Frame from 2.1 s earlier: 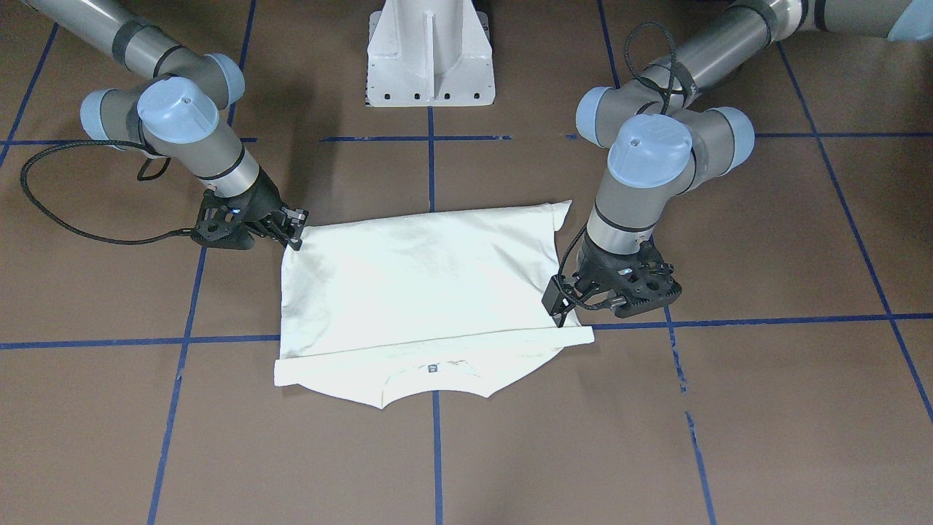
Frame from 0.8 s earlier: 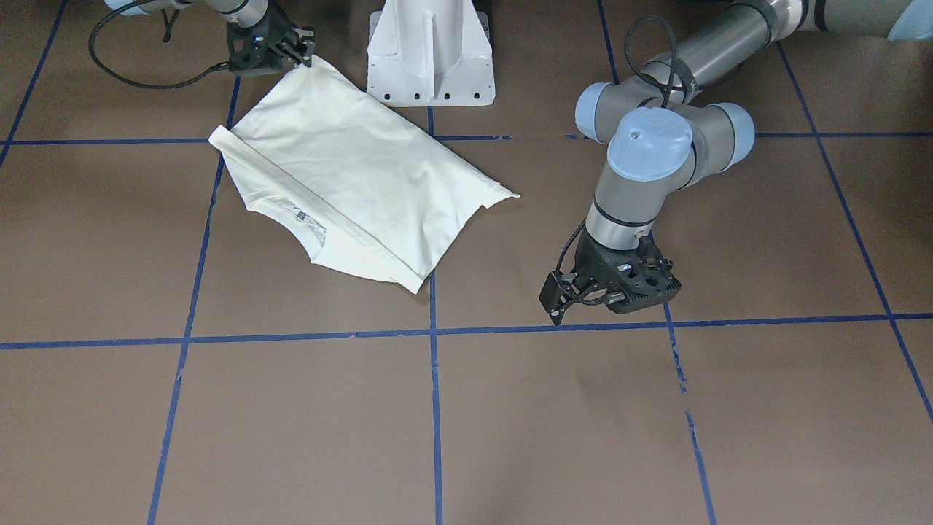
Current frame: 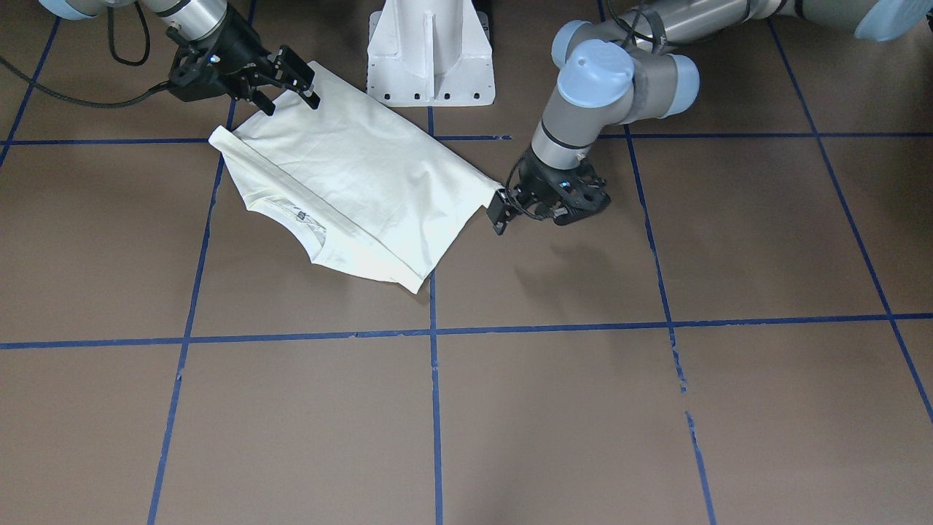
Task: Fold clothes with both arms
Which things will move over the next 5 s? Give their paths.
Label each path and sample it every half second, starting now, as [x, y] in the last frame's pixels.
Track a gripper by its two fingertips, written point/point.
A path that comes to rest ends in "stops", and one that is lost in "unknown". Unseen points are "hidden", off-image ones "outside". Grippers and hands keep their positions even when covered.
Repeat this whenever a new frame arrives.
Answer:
white T-shirt: [354, 174] [354, 174] [355, 175] [373, 201] [390, 227] [408, 258] [422, 290] [427, 299] stops
robot's left gripper: [540, 225]/[500, 237] [502, 179]/[471, 194] [497, 178]/[479, 189] [489, 187]/[488, 188] [516, 245]/[515, 245] [514, 336]/[514, 336] [523, 387]/[522, 387] [527, 402]/[523, 403] [560, 400]/[516, 410] [577, 347]/[522, 353] [594, 297]/[538, 299]
robot's right gripper: [318, 107]/[277, 114] [318, 130]/[277, 137] [323, 134]/[282, 141] [323, 136]/[282, 143] [322, 139]/[280, 145] [319, 147]/[278, 151] [318, 153]/[276, 157] [318, 163]/[277, 165] [316, 177]/[271, 180] [350, 178]/[299, 180] [365, 174]/[315, 177]

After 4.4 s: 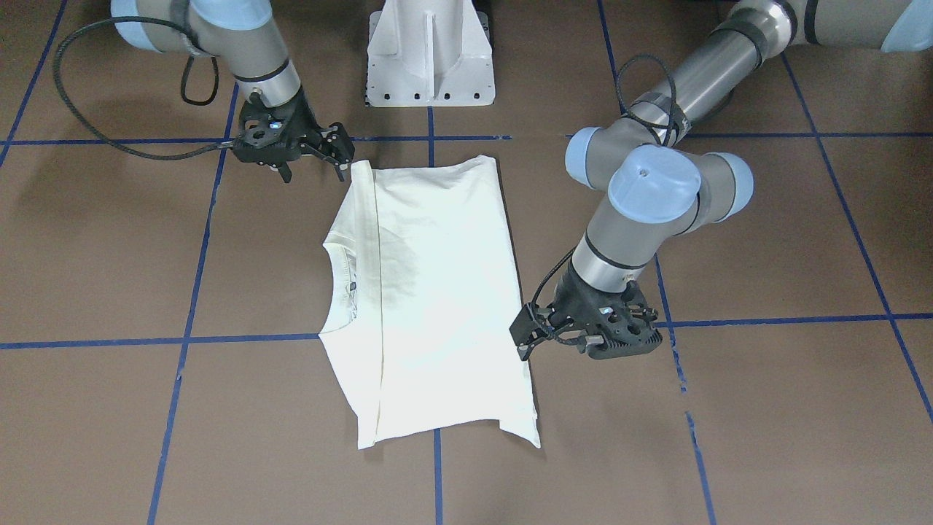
robot's left gripper: [574, 356]/[520, 362] [592, 300]/[536, 302] [598, 293]/[543, 295] [599, 293]/[544, 294] [595, 290]/[540, 291] [595, 290]/[540, 291] [587, 287]/[532, 287] [582, 284]/[528, 284] [578, 281]/[524, 281] [564, 264]/[514, 267] [512, 194]/[473, 204]
robot's right gripper: [344, 179]/[294, 181] [364, 175]/[314, 178] [382, 174]/[334, 177] [383, 187]/[337, 191] [377, 193]/[331, 198] [372, 195]/[325, 201] [362, 200]/[315, 205] [343, 208]/[294, 214] [312, 216]/[261, 222] [335, 203]/[279, 212] [350, 182]/[294, 191]

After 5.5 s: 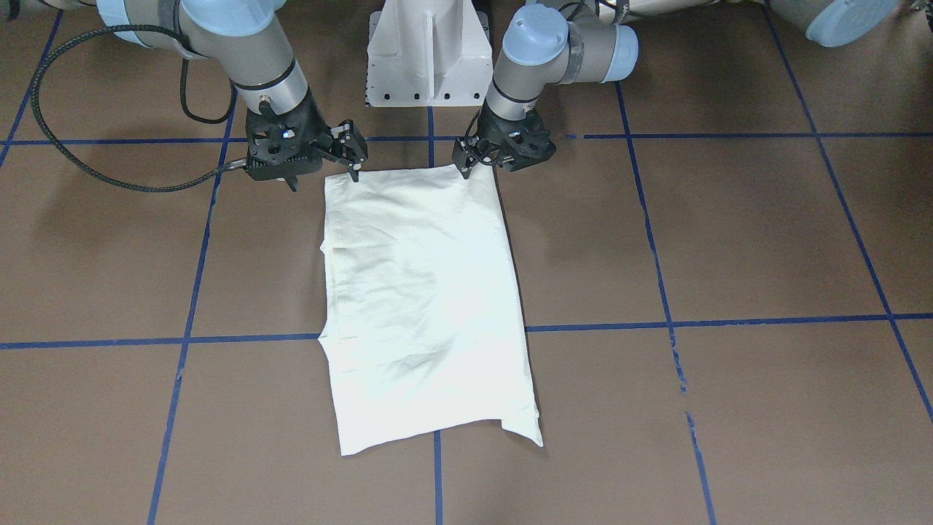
robot's left gripper: [497, 166]/[463, 177] [497, 170]/[470, 179] [495, 170]/[471, 178] [488, 174]/[478, 177] [483, 171]/[481, 172] [483, 159]/[481, 160] stops
robot's right gripper: [356, 179]/[300, 188] [354, 181]/[299, 189] [352, 183]/[296, 191] [347, 185]/[291, 193] [347, 186]/[291, 191] [375, 175]/[328, 168] [373, 180]/[334, 168] [371, 185]/[334, 170] [371, 185]/[334, 169] [369, 184]/[341, 173] [369, 183]/[349, 175]

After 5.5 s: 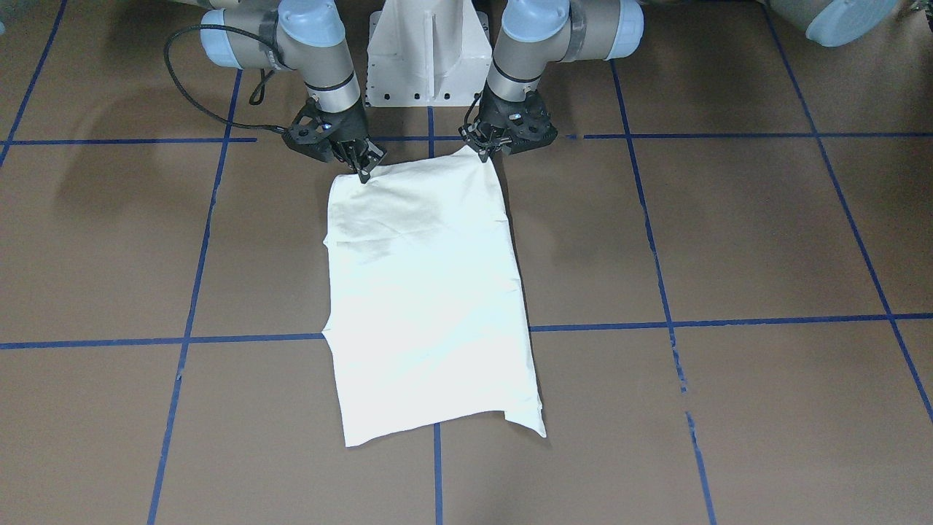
white T-shirt: [430, 296] [433, 289] [434, 263] [436, 275] [439, 298] [441, 321] [444, 330] [448, 335] [450, 339] [447, 341] [444, 344]
robot's left gripper: [484, 160]/[482, 161] [486, 155]/[484, 156] [495, 133]/[493, 134] [492, 131]/[490, 132] [497, 215]/[495, 215] [509, 311]/[507, 311] [525, 339]/[522, 339] [535, 346]/[532, 347] [536, 347]/[533, 347] [569, 353]/[531, 363] [566, 350]/[514, 357]
robot's right gripper: [367, 182]/[365, 182] [369, 175]/[368, 175] [375, 140]/[374, 139] [375, 156]/[373, 155] [383, 254]/[381, 253] [375, 339]/[374, 338] [380, 359]/[378, 358] [372, 364]/[370, 363] [375, 364]/[373, 363] [372, 379]/[343, 361] [340, 389]/[290, 364]

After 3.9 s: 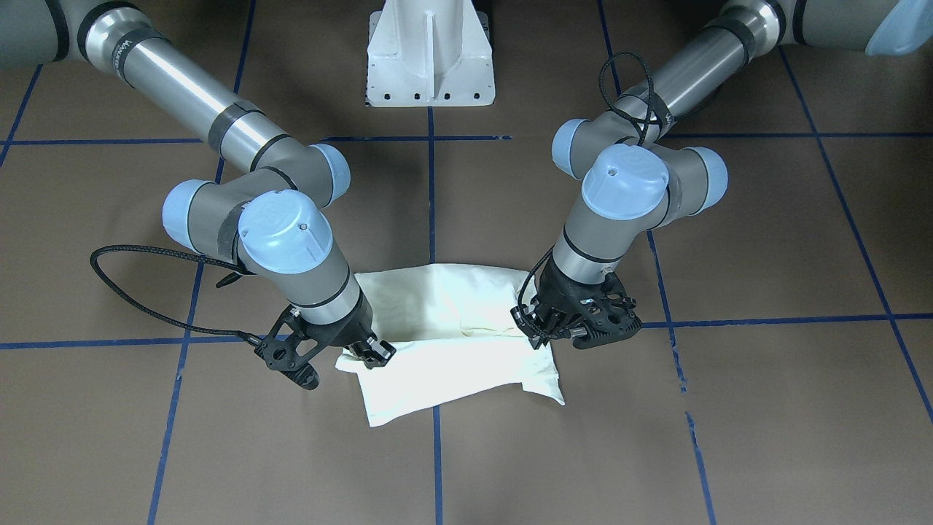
white T-shirt: [450, 338] [448, 341] [445, 343] [442, 345] [442, 346] [446, 336] [451, 325] [455, 318] stops
robot's left gripper: [536, 347]/[533, 347] [557, 351]/[529, 358] [578, 356]/[526, 365] [530, 321]/[482, 321] [509, 300]/[463, 295] [498, 278]/[454, 270] [504, 249]/[462, 238] [540, 225]/[499, 210] [701, 273]/[653, 255] outside/[908, 293] outside
robot's right gripper: [374, 364]/[372, 363] [377, 375]/[354, 360] [353, 388]/[304, 362] [303, 397]/[253, 373] [297, 399]/[247, 375] [297, 399]/[247, 375] [296, 399]/[246, 375] [270, 391]/[219, 372] [141, 382]/[81, 376] outside outside

